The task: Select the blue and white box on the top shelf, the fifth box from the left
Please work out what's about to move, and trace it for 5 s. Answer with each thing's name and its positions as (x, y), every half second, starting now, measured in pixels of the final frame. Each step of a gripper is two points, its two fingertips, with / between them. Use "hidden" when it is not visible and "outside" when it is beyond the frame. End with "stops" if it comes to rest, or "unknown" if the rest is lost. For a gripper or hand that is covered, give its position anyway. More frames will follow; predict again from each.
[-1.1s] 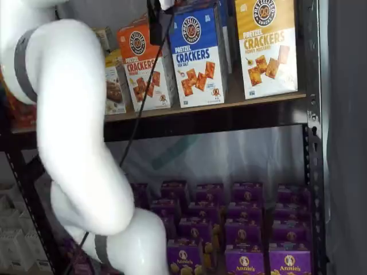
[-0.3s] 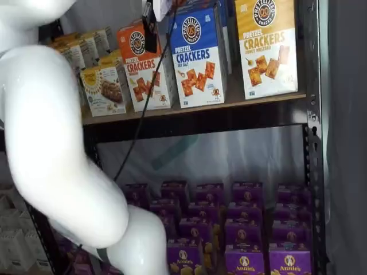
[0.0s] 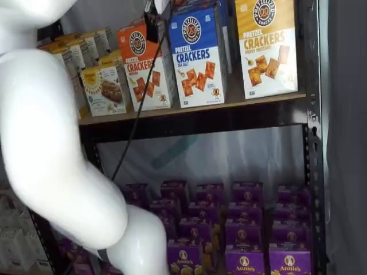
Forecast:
robot gripper: (152, 42)/(159, 37) (161, 31)/(166, 26) (174, 30)/(179, 25) (180, 32)/(186, 27) (184, 36)/(189, 30) (182, 40)/(187, 34) (181, 42)/(187, 36) stops

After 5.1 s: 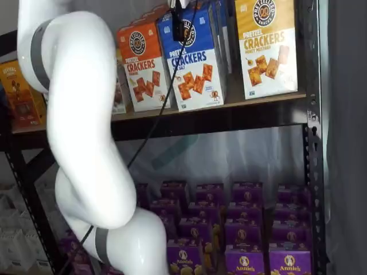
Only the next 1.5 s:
blue and white cracker box: (192, 59) (189, 66) (187, 74) (185, 81)
robot gripper: (178, 41)/(185, 36) (175, 49)/(182, 44) (172, 57)/(179, 51) (169, 65)/(176, 58)

